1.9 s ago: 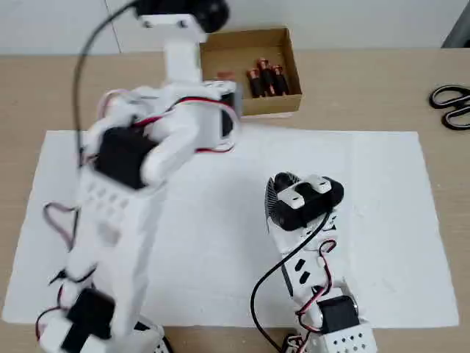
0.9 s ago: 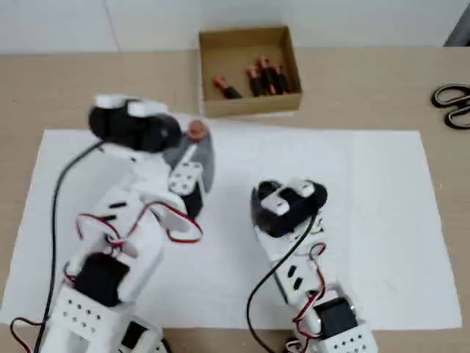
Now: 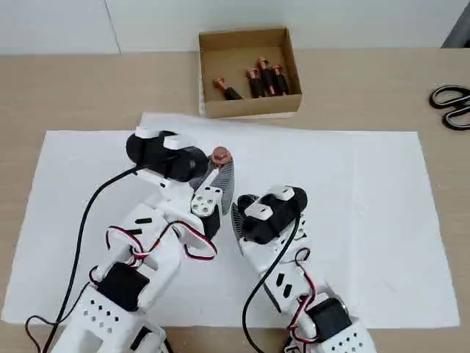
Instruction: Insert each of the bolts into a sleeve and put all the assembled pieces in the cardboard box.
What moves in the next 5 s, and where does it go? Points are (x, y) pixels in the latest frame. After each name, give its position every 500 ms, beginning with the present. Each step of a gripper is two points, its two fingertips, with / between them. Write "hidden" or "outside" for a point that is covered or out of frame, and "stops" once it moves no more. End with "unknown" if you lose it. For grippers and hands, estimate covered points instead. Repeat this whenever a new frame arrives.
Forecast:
copper bolt: (221, 160) (226, 164) (230, 168) (232, 170) (233, 174) (232, 176) (232, 181) (232, 187) (233, 197) (233, 200) (234, 202)
left gripper: (213, 160)/(231, 157) (218, 163)/(236, 162) (222, 167)/(240, 166) (224, 169)/(242, 168) (225, 174)/(243, 173) (224, 175)/(242, 174) (224, 180)/(242, 180) (224, 185)/(242, 186) (225, 194)/(242, 198) (225, 197)/(242, 201) (222, 196)/(242, 203)

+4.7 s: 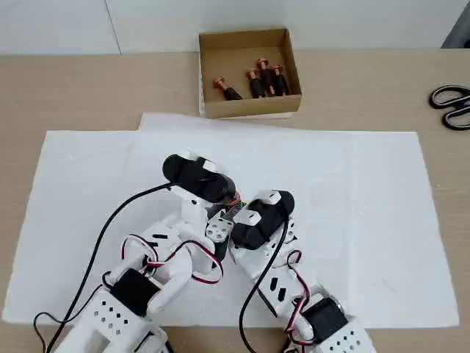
copper bolt: (233, 201) (235, 203) (237, 205) (243, 203) (274, 186) (314, 162) hidden hidden hidden hidden (249, 79)
black sleeve: hidden hidden (238, 209) (243, 206) (274, 189) (314, 166) hidden hidden hidden hidden (250, 82)
left gripper: (225, 198)/(242, 201) (219, 195)/(243, 204) (213, 193)/(244, 206) (172, 190)/(205, 196) (129, 195)/(162, 193) (109, 207)/(141, 200) stops
right gripper: (228, 208)/(244, 201) (229, 207)/(246, 200) (230, 207)/(248, 199) (234, 204)/(253, 196) (263, 182)/(284, 177) (294, 113)/(315, 110) (270, 57)/(288, 53) (243, 68)/(258, 65) (242, 68)/(270, 56) (243, 59)/(281, 43) (257, 25)/(299, 18)

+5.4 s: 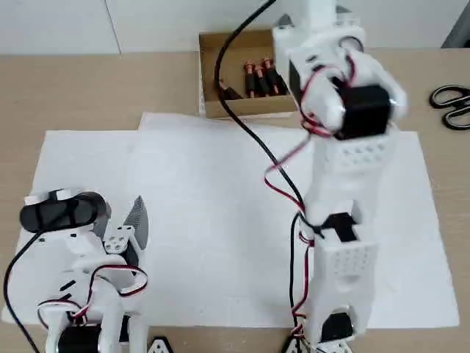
left gripper: (107, 202)/(140, 195) (107, 202)/(140, 195) (107, 202)/(140, 195) (109, 205)/(141, 197) (115, 212)/(146, 204) (123, 227)/(153, 220) (126, 231)/(155, 224) stops
right gripper: (285, 14)/(339, 6) (357, 33)/(445, 35) (329, 127)/(403, 123) (310, 154)/(364, 157) (323, 166)/(369, 181) (310, 196)/(363, 195) (308, 210)/(359, 210) (308, 213)/(356, 212) stops

